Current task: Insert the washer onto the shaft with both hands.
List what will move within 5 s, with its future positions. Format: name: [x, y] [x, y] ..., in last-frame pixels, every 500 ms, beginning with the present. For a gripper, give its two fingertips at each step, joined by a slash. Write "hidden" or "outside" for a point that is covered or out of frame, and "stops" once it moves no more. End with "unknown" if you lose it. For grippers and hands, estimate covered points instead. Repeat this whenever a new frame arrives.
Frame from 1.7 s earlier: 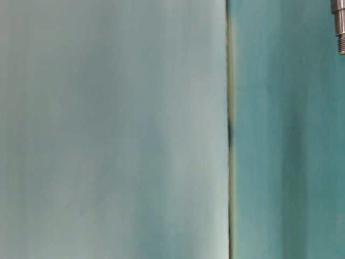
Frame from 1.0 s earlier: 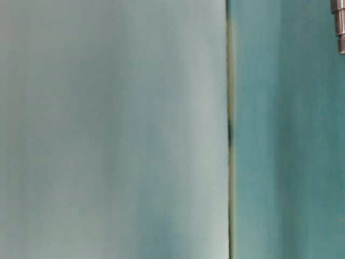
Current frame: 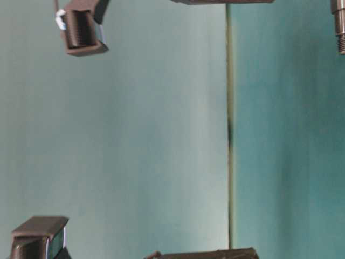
left gripper: [256, 254]/[256, 258] [274, 252]/[276, 258] [281, 250]/[283, 257] [285, 247]/[288, 253] [323, 247]/[326, 253] [342, 244]/[343, 255] [344, 241]/[344, 257] stops
right gripper: [273, 0]/[273, 0] [287, 0]/[288, 0] [289, 8]/[304, 0] [288, 20]/[321, 0] [307, 20]/[337, 0] [321, 19]/[344, 0] [326, 20]/[344, 0] [327, 15]/[344, 0] [328, 8]/[344, 0] [330, 9]/[344, 0] [332, 10]/[344, 0]

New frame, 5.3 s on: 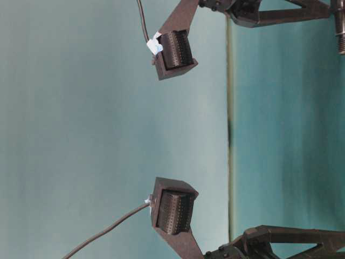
left gripper: [344, 239]/[344, 256] [344, 236]/[344, 251] [344, 236]/[344, 248] [344, 236]/[344, 248] [344, 235]/[344, 247] [344, 234]/[344, 246] [344, 231]/[344, 247] outside outside outside outside
right gripper: [330, 11]/[344, 0] [333, 10]/[344, 0] [340, 7]/[344, 2] [340, 9]/[344, 4] [340, 10]/[344, 4] [340, 13]/[344, 8] [340, 10]/[344, 5] [298, 8]/[303, 1] [218, 17]/[225, 3] [172, 22]/[180, 4] outside

